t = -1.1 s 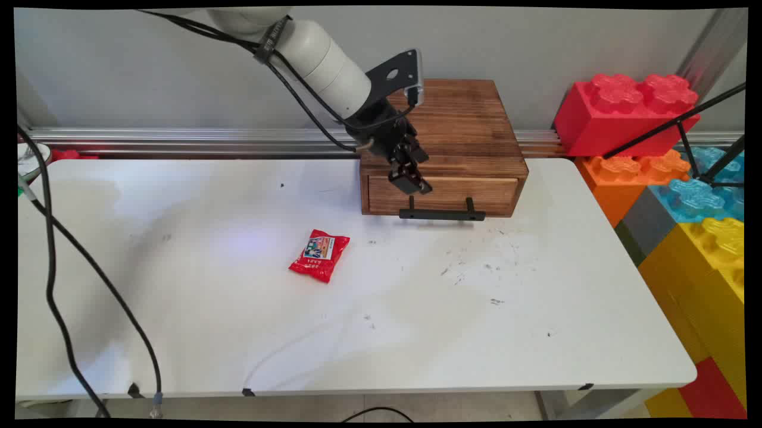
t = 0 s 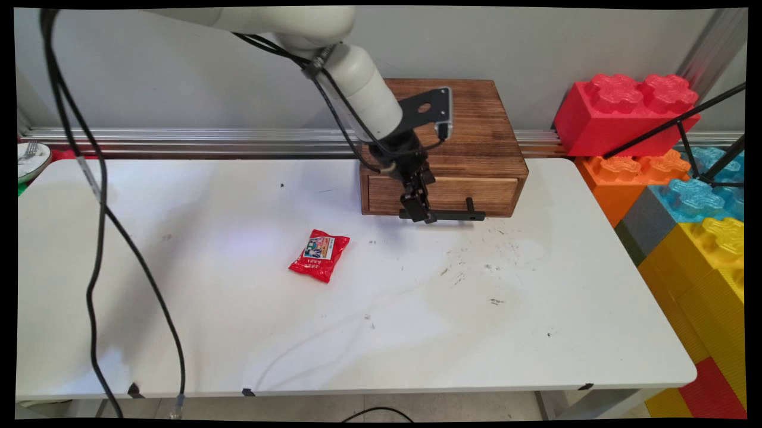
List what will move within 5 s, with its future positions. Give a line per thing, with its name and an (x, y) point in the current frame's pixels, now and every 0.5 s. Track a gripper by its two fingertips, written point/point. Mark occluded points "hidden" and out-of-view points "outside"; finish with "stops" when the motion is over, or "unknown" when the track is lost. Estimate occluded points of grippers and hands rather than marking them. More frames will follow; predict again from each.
wooden drawer with black handle: (438, 159) (438, 159) (438, 159) (438, 159) (438, 159) (439, 165) (441, 176) (444, 192) (446, 207) (448, 220) (450, 231)
black robot gripper: (425, 221)/(429, 183) (431, 230)/(431, 193) (437, 238)/(434, 203) (440, 243)/(436, 208) (444, 247)/(438, 212) (448, 260)/(442, 222) (450, 279)/(445, 238) (451, 301)/(445, 258) (450, 325)/(446, 279) (452, 347)/(447, 297) (455, 366)/(451, 313)

